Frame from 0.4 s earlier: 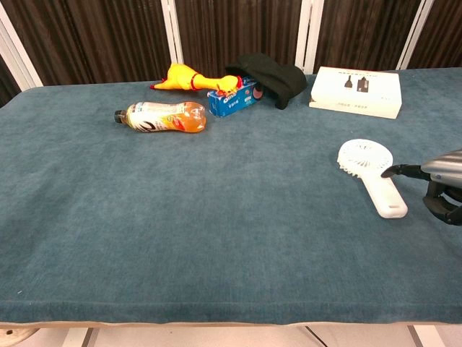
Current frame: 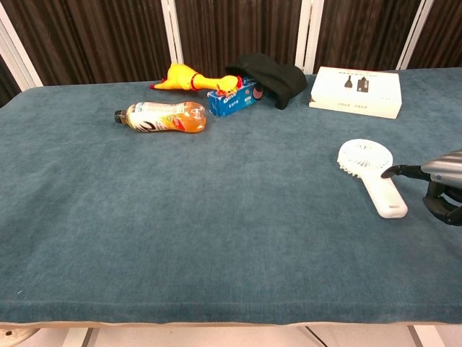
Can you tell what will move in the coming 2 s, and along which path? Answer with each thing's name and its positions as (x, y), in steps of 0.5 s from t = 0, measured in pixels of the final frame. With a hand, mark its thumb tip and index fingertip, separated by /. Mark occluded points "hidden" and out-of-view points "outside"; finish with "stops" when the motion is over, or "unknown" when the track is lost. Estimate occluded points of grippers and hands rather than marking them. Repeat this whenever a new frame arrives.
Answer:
right robot hand: (448, 217)/(382, 176) (447, 218)/(380, 176) (446, 215)/(380, 174) (456, 172)/(409, 134) outside

